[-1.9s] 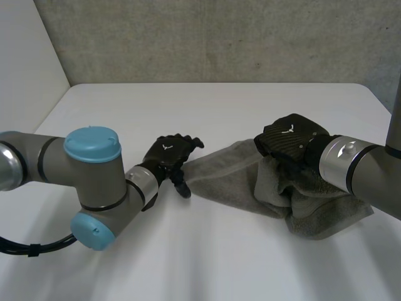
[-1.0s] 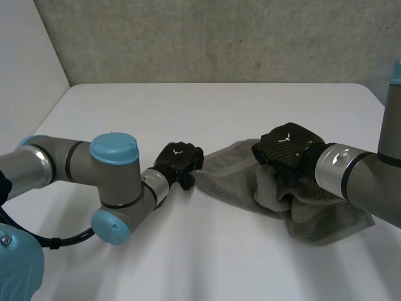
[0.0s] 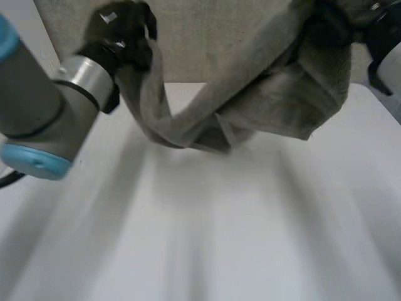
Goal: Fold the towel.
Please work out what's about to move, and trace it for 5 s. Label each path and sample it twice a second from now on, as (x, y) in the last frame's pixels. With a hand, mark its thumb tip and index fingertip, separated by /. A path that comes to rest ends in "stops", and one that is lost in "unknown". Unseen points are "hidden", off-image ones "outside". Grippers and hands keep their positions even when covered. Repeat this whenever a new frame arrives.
gray towel: (251, 91) (257, 172) (204, 13) (222, 166) (218, 193) (224, 215) stops
left hand: (146, 65)/(154, 38) (147, 126)/(155, 110) outside (128, 178)/(135, 160) (113, 164)/(120, 148) (105, 158)/(111, 145) (103, 156)/(110, 142) stops
right hand: (316, 41)/(301, 9) (279, 150)/(258, 132) outside (263, 220)/(236, 201) (278, 251)/(241, 225) (286, 229)/(240, 175) (304, 192)/(279, 151) (306, 192)/(291, 163) (303, 191)/(289, 166) (301, 185)/(292, 171) (305, 185)/(294, 174)

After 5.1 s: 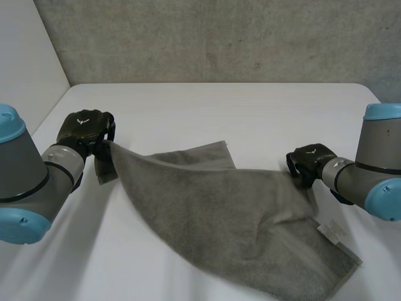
gray towel: (226, 216) (226, 216) (226, 216) (227, 207) (205, 129) (181, 77) (198, 141) (196, 140) (192, 133) (211, 146) (229, 161)
left hand: (103, 155)/(110, 140) (103, 154)/(110, 139) (103, 153)/(110, 139) (103, 142)/(110, 127) (105, 123)/(112, 107) outside (107, 163)/(119, 137) (97, 148)/(109, 123) (94, 143)/(106, 119) (87, 164)/(107, 139) (95, 176)/(119, 149)
right hand: (306, 185)/(294, 175) (294, 171)/(283, 154) (278, 193)/(264, 164) (282, 171)/(270, 155) (297, 103)/(285, 88) (302, 106)/(286, 84) (292, 185)/(273, 155) (306, 158)/(290, 122) (314, 133)/(300, 110) (375, 148)/(344, 123) (381, 157)/(352, 132)

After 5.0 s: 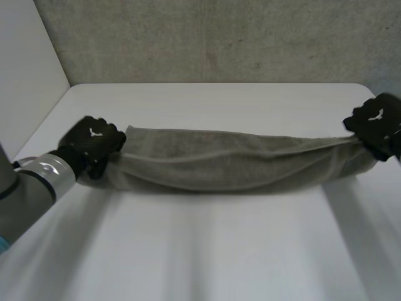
gray towel: (229, 161) (230, 163) (232, 155) (232, 157) (232, 159) (245, 158) (266, 164) (244, 166) (237, 166) stops
left hand: (95, 176)/(119, 149) (122, 143)/(135, 124) (140, 129)/(153, 106) (133, 149)/(148, 109) (126, 169)/(142, 113) (127, 172)/(145, 116) (126, 159)/(141, 98) (132, 160)/(147, 97) (176, 171)/(201, 109) (206, 174)/(226, 121) (189, 174)/(203, 125)
right hand: (381, 157)/(352, 132) (338, 154)/(324, 137) (330, 135)/(322, 115) (336, 157)/(324, 128) (341, 179)/(326, 142) (357, 175)/(347, 154) (349, 128)/(336, 107) (234, 164)/(211, 127) (274, 189)/(253, 141) (289, 192)/(270, 159) (297, 193)/(282, 166)

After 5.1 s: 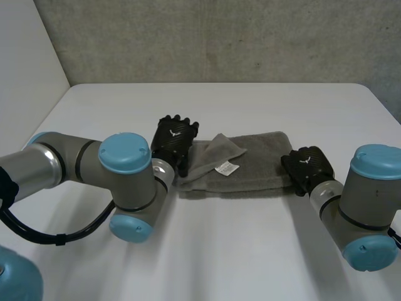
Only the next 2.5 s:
gray towel: (236, 166) (236, 166) (236, 166) (236, 165) (232, 165) (210, 164)
left hand: (183, 174)/(196, 125) (209, 177)/(229, 127) (185, 165)/(197, 117) (178, 169)/(189, 120) (165, 153)/(175, 100) (135, 134)/(137, 78)
right hand: (300, 193)/(285, 166) (301, 195)/(285, 167) (304, 193)/(289, 166) (305, 191)/(289, 164) (285, 183)/(267, 157) (187, 192)/(163, 166)

